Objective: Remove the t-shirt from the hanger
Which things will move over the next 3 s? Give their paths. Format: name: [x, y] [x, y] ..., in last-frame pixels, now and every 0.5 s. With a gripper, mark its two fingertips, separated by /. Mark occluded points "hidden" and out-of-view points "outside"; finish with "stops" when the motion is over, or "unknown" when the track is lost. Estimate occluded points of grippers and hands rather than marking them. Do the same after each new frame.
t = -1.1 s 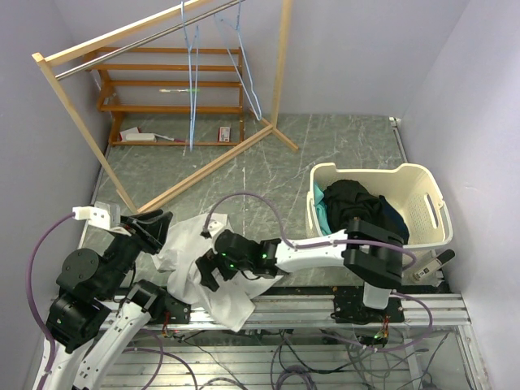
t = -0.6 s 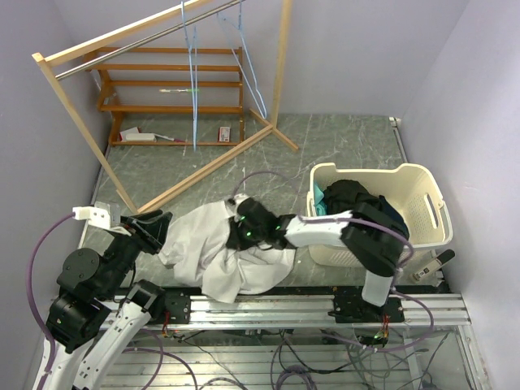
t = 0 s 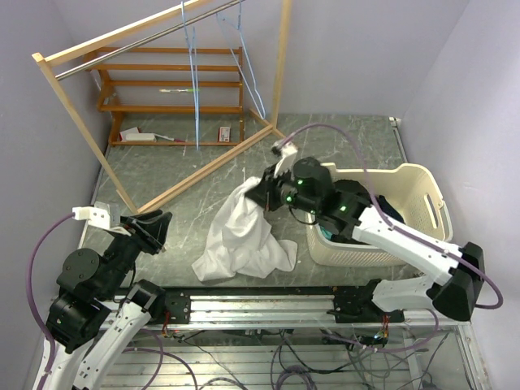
white t-shirt: [243, 236] [245, 245] [241, 244] [247, 242] [304, 150] [379, 174] [359, 218]
robot's right gripper: [247, 194]/[247, 194] [233, 254]/[251, 240] [224, 262]/[239, 248] [240, 242]/[241, 241] [318, 133]/[320, 133] [391, 162]/[396, 164] [340, 184]/[368, 185]

